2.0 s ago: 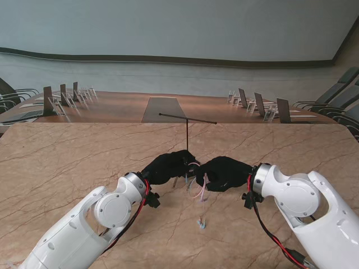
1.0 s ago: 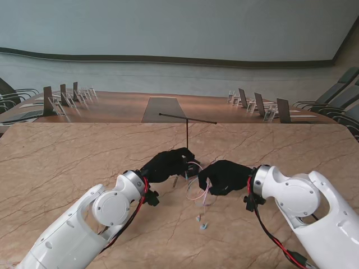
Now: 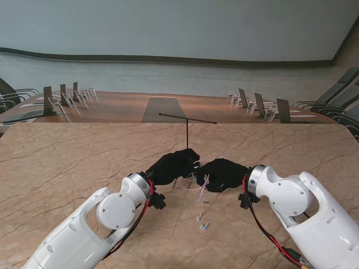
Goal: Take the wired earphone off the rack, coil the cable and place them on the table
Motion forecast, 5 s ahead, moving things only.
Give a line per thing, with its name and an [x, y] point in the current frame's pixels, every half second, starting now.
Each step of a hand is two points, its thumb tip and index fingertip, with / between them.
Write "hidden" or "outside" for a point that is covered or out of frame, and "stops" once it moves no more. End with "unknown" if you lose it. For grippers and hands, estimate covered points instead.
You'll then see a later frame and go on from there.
pink and blue wired earphones: [198, 188] [199, 188] [199, 186] [199, 186] [200, 184] [200, 183] [200, 183] [199, 183] [198, 180] stops
right black-gloved robot hand: [205, 185]/[199, 182] [205, 184]/[199, 182] [205, 182]/[199, 179] [205, 180]/[198, 178] [205, 179]/[199, 175] [206, 178]/[200, 174] [205, 178]/[199, 175] [203, 177]/[197, 173] [203, 174]/[197, 167] [204, 176]/[198, 171] [203, 178]/[197, 173]

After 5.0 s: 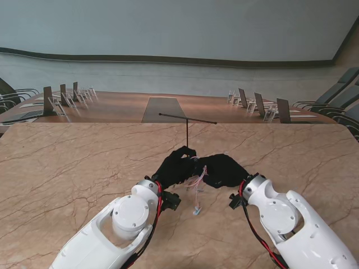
pink and blue wired earphones: [196, 181] [200, 181] [201, 182] [202, 183] [203, 184] [203, 183] [203, 182] [204, 182] [206, 182] [207, 184] [208, 185]
left black-gloved robot hand: [195, 161]/[196, 155] [197, 164]/[196, 159] [197, 166]/[197, 161] [197, 168]/[198, 163] [197, 170]/[199, 164] [199, 172]/[200, 165] [201, 174]/[200, 167] [202, 177]/[201, 170] [203, 182]/[203, 175] [204, 180]/[204, 170] [204, 182]/[203, 171]
right black-gloved robot hand: [203, 178]/[197, 173] [207, 175]/[202, 170] [209, 176]/[204, 172] [210, 179]/[205, 174] [211, 180]/[206, 176] [210, 180]/[205, 176] [209, 178]/[204, 174] stops

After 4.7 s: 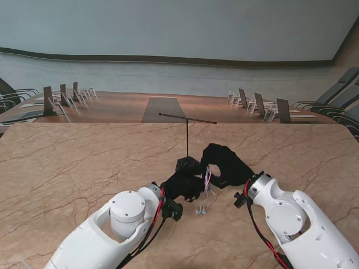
pink and blue wired earphones: [208, 184] [208, 186] [206, 187] [205, 187] [207, 188] [212, 187] [219, 181] [223, 170] [222, 165] [219, 166] [215, 168]
left black-gloved robot hand: [204, 180]/[204, 170] [204, 184]/[203, 173] [204, 182]/[202, 172] [201, 177]/[201, 170] [199, 172]/[201, 168] [197, 169]/[200, 167] [197, 174]/[199, 169] [203, 183]/[206, 181] [213, 191]/[218, 192] [220, 194]/[226, 195] [222, 190]/[228, 191]
right black-gloved robot hand: [211, 178]/[203, 170] [211, 179]/[202, 172] [211, 179]/[203, 173] [211, 178]/[203, 173] [213, 179]/[206, 174] [219, 178]/[213, 173] [225, 171]/[220, 166] [227, 162]/[222, 157] [226, 159]/[221, 153] [223, 159]/[217, 153] [219, 163]/[214, 157]

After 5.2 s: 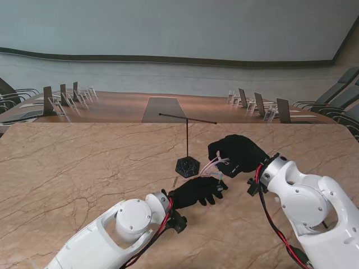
pink and blue wired earphones: [214, 169] [211, 171] [209, 172] [208, 173] [207, 174] [207, 174] [207, 174] [209, 171] [208, 169] [211, 166] [215, 159]
left black-gloved robot hand: [221, 188]/[227, 188] [219, 183]/[225, 184] [214, 180]/[220, 181] [213, 180]/[219, 182] [212, 180]/[218, 182] [212, 180]/[216, 182] [214, 182]/[214, 177] [217, 183]/[214, 175] [216, 183]/[215, 177] [217, 186]/[215, 179] [216, 194]/[217, 188]
right black-gloved robot hand: [218, 165]/[212, 160] [215, 170]/[209, 164] [213, 174]/[208, 167] [212, 175]/[207, 169] [212, 177]/[206, 170] [211, 178]/[206, 171] [212, 178]/[207, 170] [215, 172]/[210, 165] [215, 168]/[211, 162] [217, 163]/[213, 157] [222, 150]/[218, 145]

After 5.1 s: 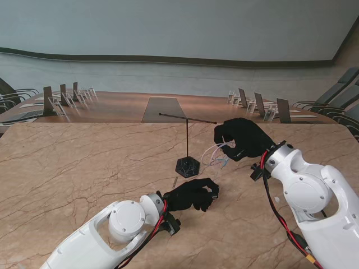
pink and blue wired earphones: [216, 157] [220, 167] [221, 191] [220, 208] [212, 223] [214, 223] [217, 217] stops
left black-gloved robot hand: [215, 196]/[217, 189] [204, 193]/[206, 188] [197, 190]/[199, 184] [196, 188]/[197, 183] [195, 189]/[196, 184] [194, 189]/[195, 184] [194, 189]/[195, 184] [193, 189]/[195, 186] [191, 193]/[193, 188] [186, 199]/[189, 188] [182, 205]/[183, 191]
right black-gloved robot hand: [223, 147]/[219, 143] [228, 157]/[224, 151] [226, 186]/[223, 180] [225, 205]/[222, 200] [218, 221]/[214, 215] [219, 221]/[216, 215] [222, 212]/[218, 204] [219, 211]/[212, 195] [217, 208]/[213, 187] [220, 207]/[218, 186] [222, 210]/[220, 187]

